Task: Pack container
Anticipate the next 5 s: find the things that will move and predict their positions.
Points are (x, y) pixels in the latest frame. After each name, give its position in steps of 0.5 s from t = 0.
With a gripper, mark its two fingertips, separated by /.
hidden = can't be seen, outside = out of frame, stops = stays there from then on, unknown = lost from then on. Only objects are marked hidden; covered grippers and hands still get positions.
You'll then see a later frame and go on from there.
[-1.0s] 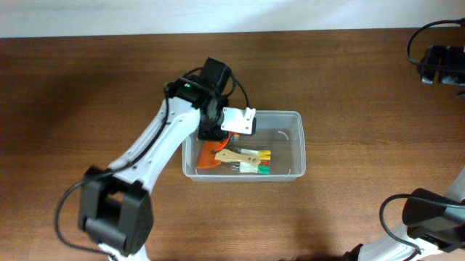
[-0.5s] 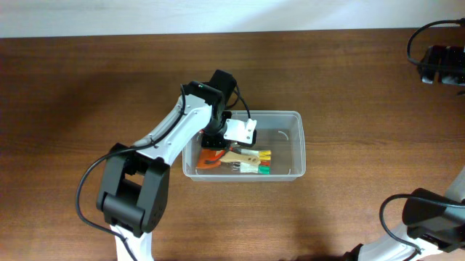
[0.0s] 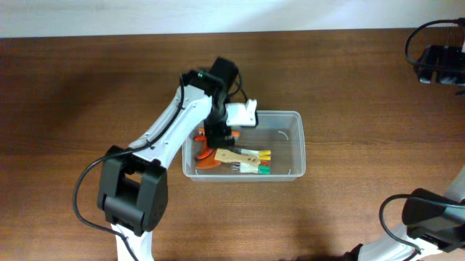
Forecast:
robot's left gripper: (225, 115)/(228, 146) (158, 47)/(192, 66) (120, 49)/(157, 56) (109, 104)/(148, 106) (104, 142)/(144, 140) (90, 144)/(135, 141) stops
robot's right gripper: (414, 66)/(458, 71) (359, 46)/(401, 38) (348, 22)/(390, 11) (348, 85)/(386, 79) (336, 137)/(375, 130) (332, 155)/(370, 147) (327, 162)/(362, 155) (342, 156)/(386, 148) (345, 180)/(392, 173) (345, 149)/(393, 147) (334, 159)/(374, 158)

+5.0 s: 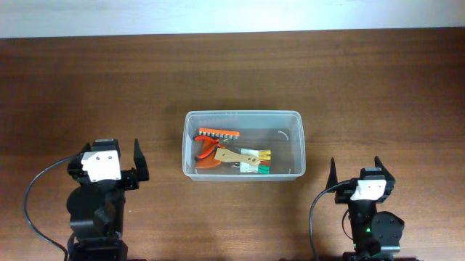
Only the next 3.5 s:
robot's left gripper: (91, 145)/(135, 141) (91, 145)/(135, 141) (91, 145)/(135, 141) (124, 160)/(166, 168) (128, 163)/(167, 167) stops

